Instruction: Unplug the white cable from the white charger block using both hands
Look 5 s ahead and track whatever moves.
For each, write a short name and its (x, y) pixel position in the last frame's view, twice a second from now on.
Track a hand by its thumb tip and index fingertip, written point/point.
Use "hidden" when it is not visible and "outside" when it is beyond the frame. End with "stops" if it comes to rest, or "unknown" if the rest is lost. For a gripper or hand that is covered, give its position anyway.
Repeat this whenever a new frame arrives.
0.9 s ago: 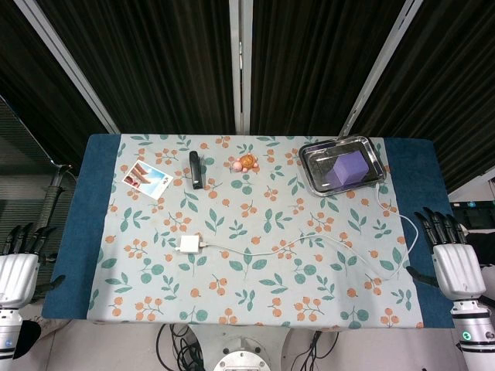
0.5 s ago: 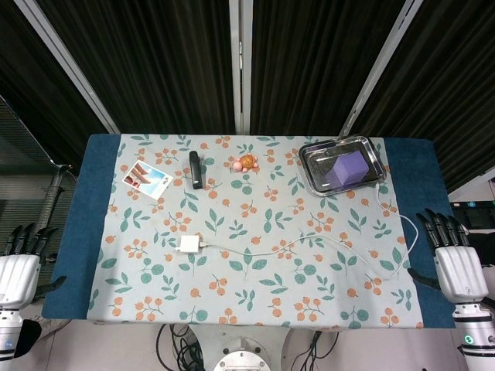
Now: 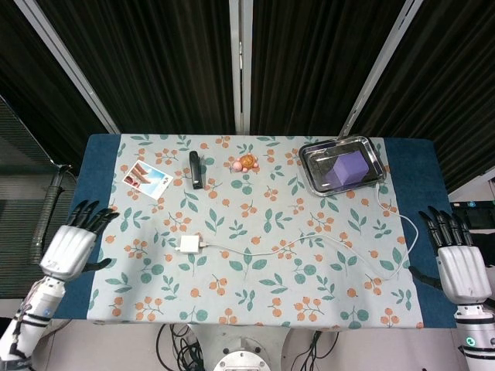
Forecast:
white charger block: (189, 244) (189, 244) (190, 243) (189, 241) (190, 241) (191, 239) (195, 237) (201, 235) (209, 233) (213, 232) (217, 233)
left robot hand: (111, 260)/(119, 213) (176, 254)/(195, 215) (183, 252)/(202, 212) (182, 251)/(198, 217) (183, 251)/(195, 225) (186, 248)/(193, 227) (191, 247)/(196, 227) (198, 246)/(202, 225) (206, 245)/(208, 223) (211, 244)/(213, 222) (215, 245)/(218, 223)
right robot hand: (410, 267)/(419, 212) (408, 267)/(418, 211) (411, 268)/(421, 212) (411, 268)/(422, 213) (412, 267)/(423, 211) (403, 266)/(411, 210) (360, 260)/(360, 208) (284, 250)/(278, 218) (243, 242)/(239, 225) (235, 239)/(233, 227) (233, 238)/(233, 229)

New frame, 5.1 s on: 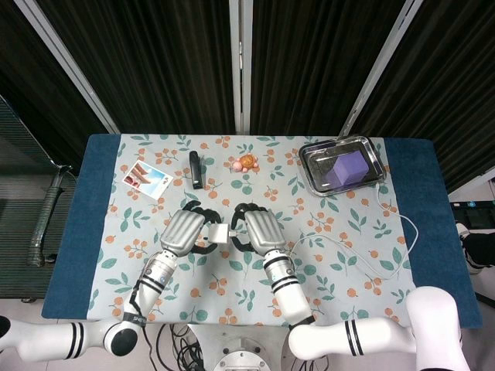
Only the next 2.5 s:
white charger block: (218, 233) (218, 233) (209, 230) (189, 229) (186, 237) (186, 237)
left robot hand: (216, 245)/(219, 223) (216, 244)/(219, 223) (206, 241)/(209, 220) (187, 240)/(191, 217) (169, 244)/(176, 209) (118, 226)/(115, 185)
right robot hand: (233, 237)/(233, 230) (233, 237)/(233, 230) (243, 236)/(243, 228) (263, 236)/(262, 224) (286, 238)/(283, 204) (322, 224)/(321, 175)

